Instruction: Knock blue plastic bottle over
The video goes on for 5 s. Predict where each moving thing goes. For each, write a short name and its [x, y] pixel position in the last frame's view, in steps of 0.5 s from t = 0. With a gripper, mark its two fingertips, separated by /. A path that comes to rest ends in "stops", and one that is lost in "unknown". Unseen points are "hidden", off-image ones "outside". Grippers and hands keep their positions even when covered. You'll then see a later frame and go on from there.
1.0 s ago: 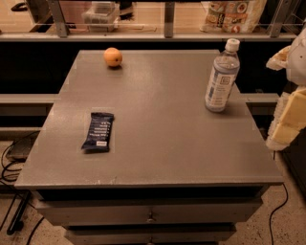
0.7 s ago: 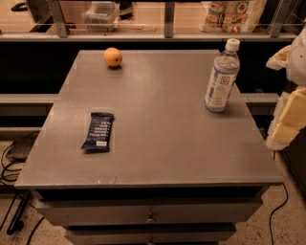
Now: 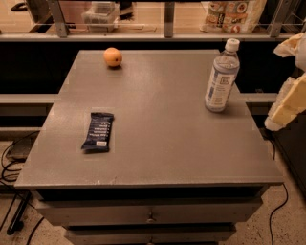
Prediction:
clear plastic bottle with blue and white label: [222, 78] [222, 78] [222, 78] [222, 78] [222, 78] [218, 77] [205, 74] [194, 69] [188, 73] [191, 89] [194, 96]
robot gripper: [270, 126]/[276, 51] [264, 123]/[273, 51] [249, 114]/[267, 50] [232, 110]/[253, 56] [218, 106]/[239, 61] [207, 99]/[225, 65] [201, 86]/[209, 66] [191, 84]/[198, 62] [185, 88]/[190, 64] [191, 102]/[193, 81] [194, 108]/[196, 88]

